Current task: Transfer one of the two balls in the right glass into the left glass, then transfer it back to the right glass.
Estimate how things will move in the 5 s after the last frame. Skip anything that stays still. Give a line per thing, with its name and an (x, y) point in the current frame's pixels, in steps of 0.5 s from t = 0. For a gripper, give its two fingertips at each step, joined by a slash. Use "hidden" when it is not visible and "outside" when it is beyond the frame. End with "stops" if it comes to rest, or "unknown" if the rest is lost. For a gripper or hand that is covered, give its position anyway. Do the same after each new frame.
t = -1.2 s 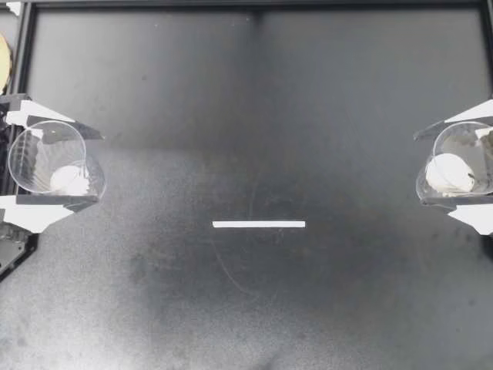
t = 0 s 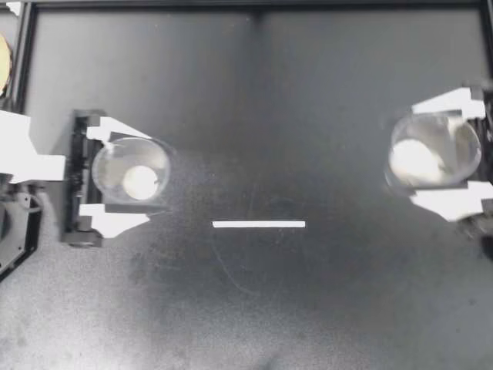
clear plastic glass: (132, 171) (197, 188) (248, 204) (272, 205) (282, 202) (286, 199) (287, 197) (287, 197) (287, 197) (266, 200) (226, 183)
clear plastic glass: (432, 153) (383, 97) (339, 99) (321, 95) (314, 87) (308, 86) (301, 90) (300, 89) (300, 90) (345, 117) (410, 151)
white ping-pong ball: (410, 159) (363, 105) (329, 105) (318, 101) (313, 98) (307, 101) (301, 107) (302, 110) (289, 170) (255, 209) (218, 187)
white ping-pong ball: (424, 167) (380, 107) (345, 90) (329, 81) (320, 77) (313, 74) (308, 73) (309, 74) (300, 113) (340, 126) (394, 167)
white ping-pong ball: (140, 183) (203, 203) (250, 220) (275, 218) (285, 215) (287, 212) (285, 208) (287, 210) (287, 210) (269, 211) (228, 185)
robot's left gripper: (161, 145)/(158, 208) (217, 156)/(215, 217) (270, 180)/(267, 241) (290, 177)/(287, 239) (297, 173)/(296, 236) (300, 169)/(300, 231) (300, 168)/(301, 230) (300, 168)/(301, 230) (300, 168)/(301, 230) (288, 172)/(289, 233) (238, 150)/(234, 214)
robot's right gripper: (388, 182)/(387, 111) (333, 130)/(348, 55) (290, 125)/(306, 51) (275, 117)/(292, 53) (270, 110)/(289, 56) (265, 111)/(284, 66) (258, 114)/(277, 78) (257, 112)/(277, 79) (257, 112)/(277, 76) (293, 133)/(314, 64) (376, 195)/(375, 123)

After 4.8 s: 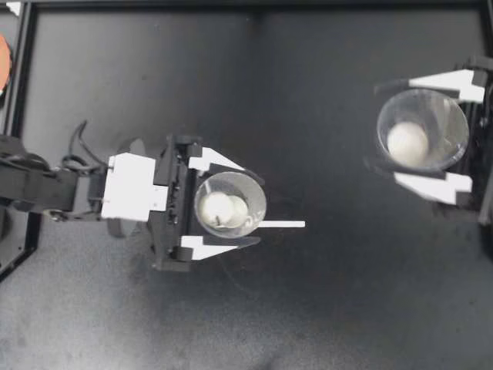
clear plastic glass: (230, 205) (218, 143) (223, 121) (230, 106) (235, 98) (238, 93) (238, 92) (239, 91) (238, 88) (222, 98) (175, 139)
clear plastic glass: (421, 130) (391, 189) (332, 220) (294, 241) (281, 229) (271, 222) (266, 219) (265, 216) (264, 214) (270, 211) (312, 204)
white ping-pong ball: (216, 209) (221, 149) (222, 125) (230, 111) (235, 109) (237, 108) (237, 110) (238, 113) (243, 145) (259, 197) (306, 210)
white ping-pong ball: (408, 143) (371, 210) (327, 238) (297, 256) (280, 245) (272, 236) (269, 231) (268, 227) (266, 225) (272, 222) (312, 214)
white ping-pong ball: (232, 212) (220, 136) (229, 104) (234, 87) (235, 85) (235, 83) (234, 80) (234, 78) (233, 83) (220, 98) (177, 139)
robot's left gripper: (246, 173)/(242, 235) (233, 100)/(235, 168) (238, 74)/(243, 145) (247, 64)/(252, 128) (252, 63)/(258, 122) (253, 64)/(261, 116) (248, 70)/(257, 113) (251, 75)/(259, 112) (252, 75)/(259, 109) (240, 59)/(252, 111) (180, 98)/(194, 166)
robot's right gripper: (370, 161)/(383, 87) (354, 229)/(346, 162) (303, 265)/(290, 200) (267, 287)/(254, 222) (252, 267)/(244, 204) (241, 257)/(235, 195) (237, 250)/(232, 188) (236, 248)/(231, 187) (235, 243)/(231, 182) (235, 242)/(231, 183) (284, 239)/(277, 177)

